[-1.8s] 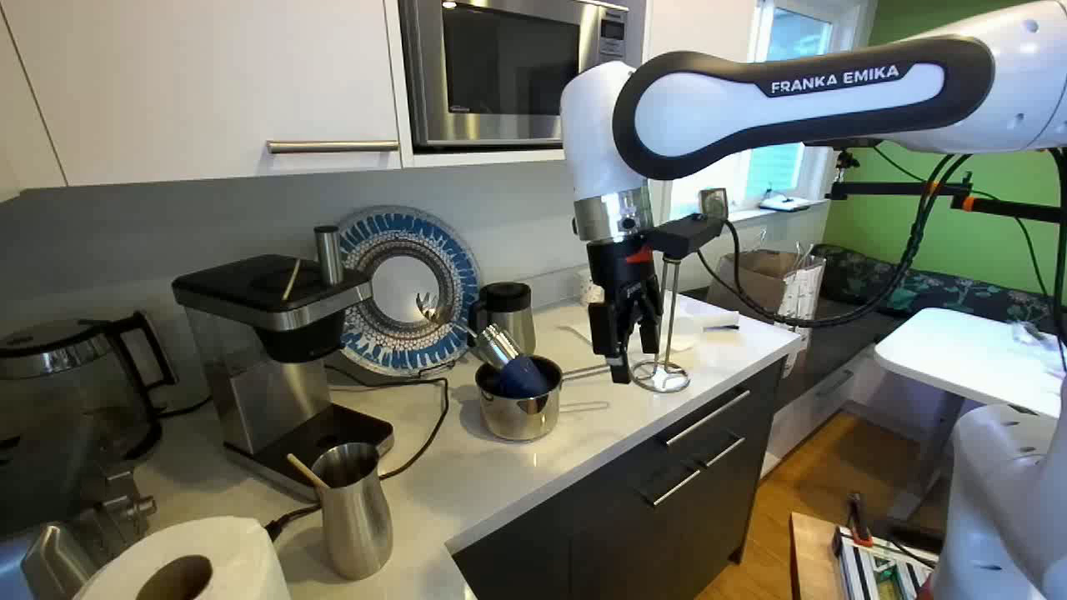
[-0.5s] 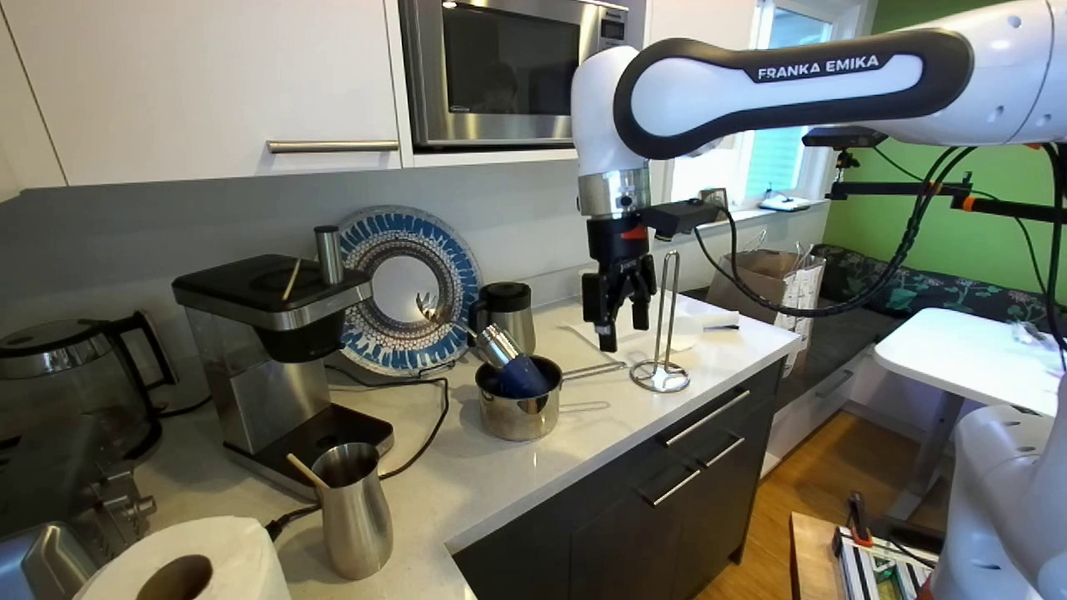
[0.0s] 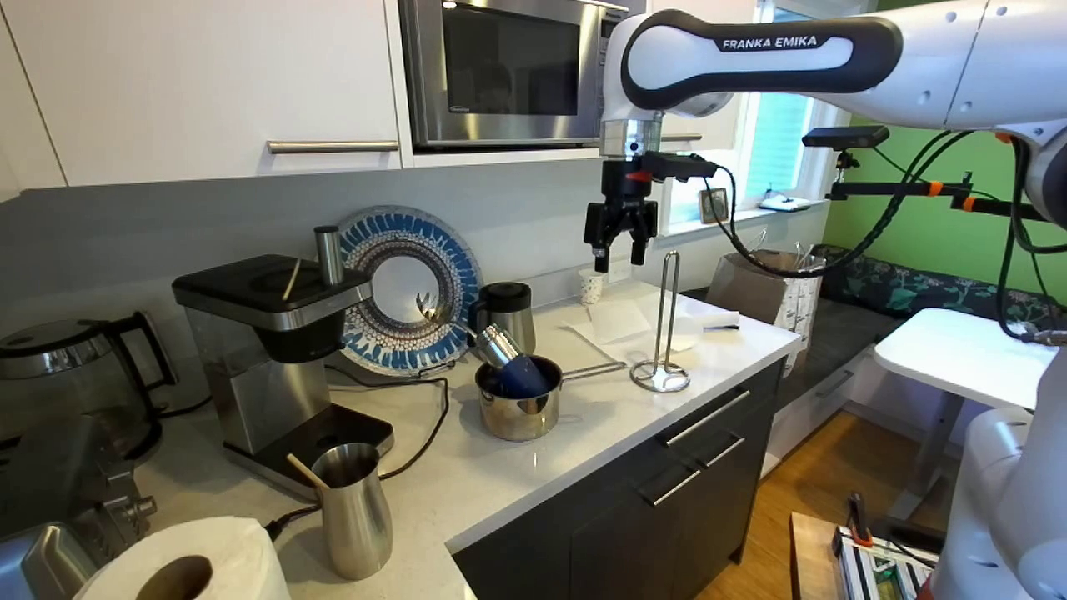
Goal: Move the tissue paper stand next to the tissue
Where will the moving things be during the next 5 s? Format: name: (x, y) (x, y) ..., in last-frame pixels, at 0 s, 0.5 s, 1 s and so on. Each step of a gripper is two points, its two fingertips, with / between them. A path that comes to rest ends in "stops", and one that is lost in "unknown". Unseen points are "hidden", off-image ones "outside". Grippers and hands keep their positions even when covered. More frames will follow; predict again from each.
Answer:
metal wire paper towel stand: (664, 330) (664, 330) (664, 330) (664, 330) (664, 330) (664, 330) (663, 330) (662, 330) (663, 322) (659, 290) (672, 296)
gripper: (635, 267)/(602, 274) (667, 237)/(652, 254) (682, 229)/(682, 247) (679, 226)/(682, 244) (670, 228)/(687, 245) (666, 241)/(688, 256) (657, 251)/(676, 261) (661, 261)/(667, 264) (667, 256)/(671, 257) (675, 214)/(680, 216) (696, 194)/(703, 196)

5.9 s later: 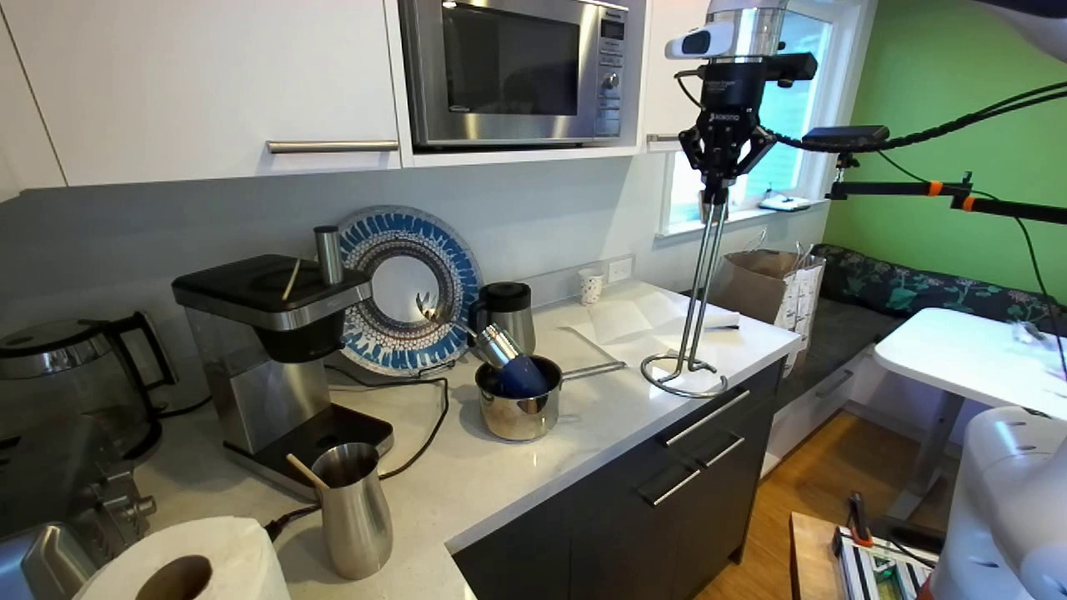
metal wire paper towel stand: (694, 305) (680, 320) (667, 335) (638, 367) (575, 433) (564, 434) (449, 468) (392, 497) (368, 509) (342, 527) (316, 538)
gripper: (710, 204)/(716, 205) (703, 204)/(710, 205) (703, 190)/(714, 192) (643, 210)/(654, 212) (571, 260)/(582, 262) (568, 255)/(579, 257) (449, 310)/(456, 314) (390, 361)/(394, 367) (364, 378)/(367, 384) (334, 404)/(337, 411) (319, 421)/(321, 427)

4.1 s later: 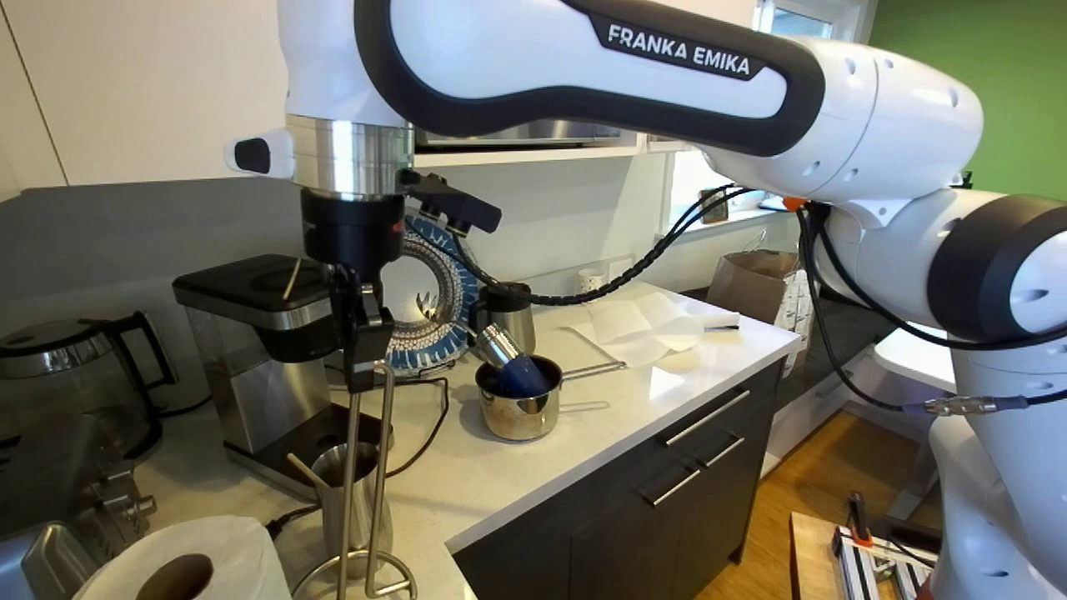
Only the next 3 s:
metal wire paper towel stand: (362, 512) (335, 532) (309, 539) (298, 543) stops
gripper: (357, 383)/(360, 389) (328, 412)/(330, 419) (317, 422)/(319, 429) (300, 391)/(311, 428) (359, 341)/(371, 380) (477, 286)/(492, 304) (556, 329)/(573, 354)

